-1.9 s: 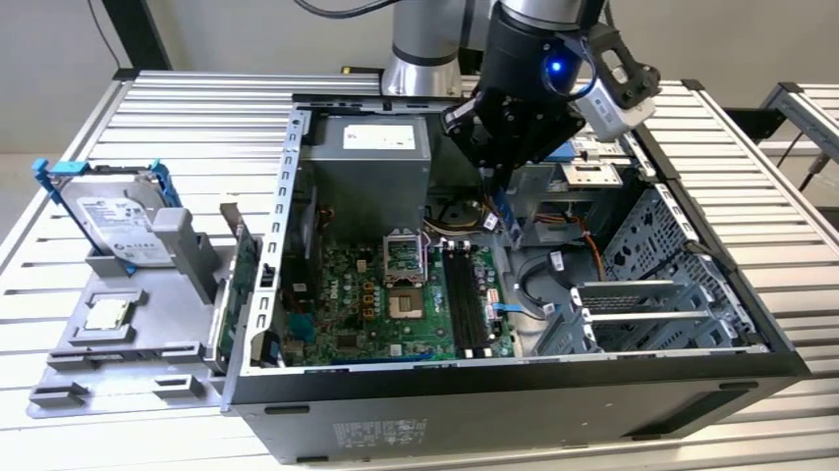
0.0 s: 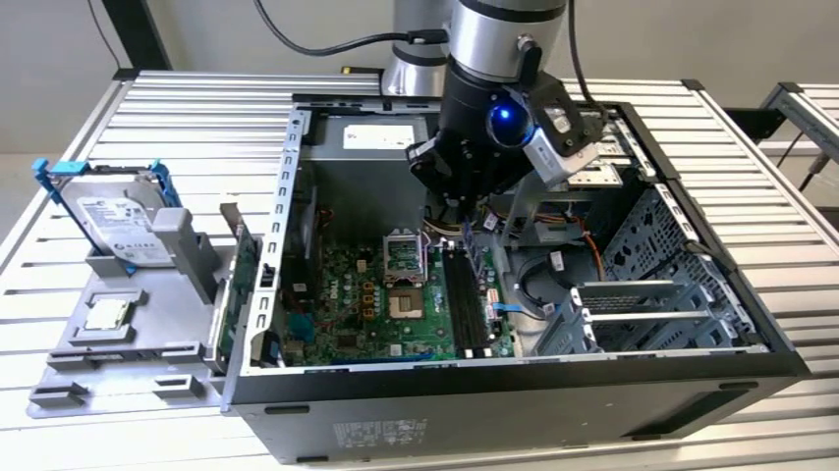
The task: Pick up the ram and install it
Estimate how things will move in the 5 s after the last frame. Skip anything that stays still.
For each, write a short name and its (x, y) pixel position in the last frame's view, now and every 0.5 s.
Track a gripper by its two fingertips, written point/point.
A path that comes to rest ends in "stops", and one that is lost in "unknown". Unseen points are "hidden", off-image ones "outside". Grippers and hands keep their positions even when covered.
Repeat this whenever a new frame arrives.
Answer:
blue RAM stick: (471, 241) (472, 252) (473, 263) (475, 275) (476, 279) (477, 283) (479, 287) (480, 290) stops
gripper: (462, 220)/(462, 220) (465, 237)/(465, 237) (467, 248)/(467, 248) (468, 256)/(468, 256) (468, 261)/(468, 261) (476, 263)/(476, 263) (480, 268)/(480, 268) (481, 272)/(481, 272) (480, 277)/(480, 277) stops

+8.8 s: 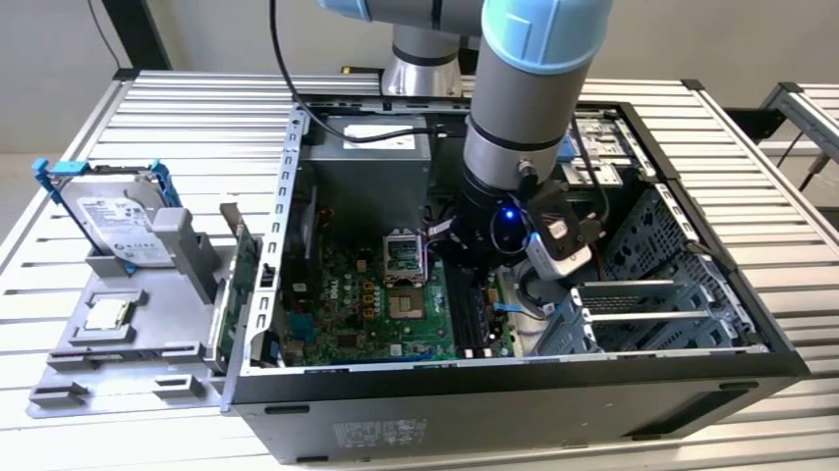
gripper: (476, 282)/(476, 282) (478, 282)/(478, 282) (478, 283)/(478, 283) (478, 284)/(478, 284) (477, 285)/(477, 285) (477, 285)/(477, 285) (477, 285)/(477, 285) (514, 277)/(442, 281) (516, 274)/(443, 277) (521, 262)/(446, 266) (524, 256)/(447, 259)

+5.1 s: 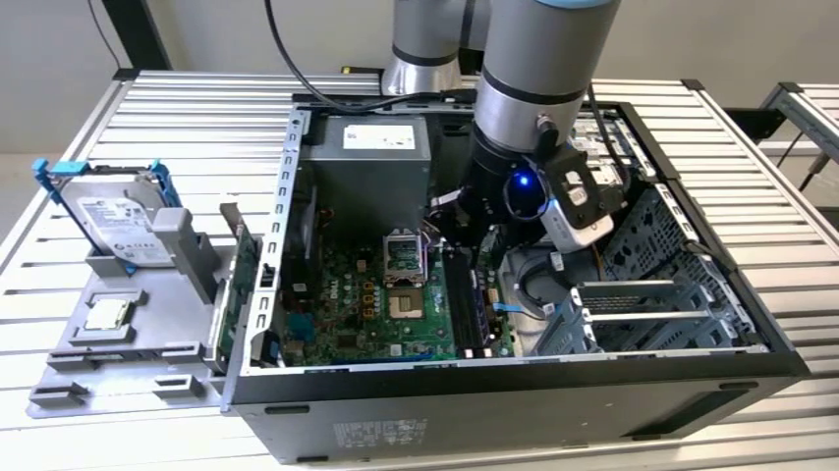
gripper: (524, 256)/(447, 259) (483, 264)/(483, 264) stops

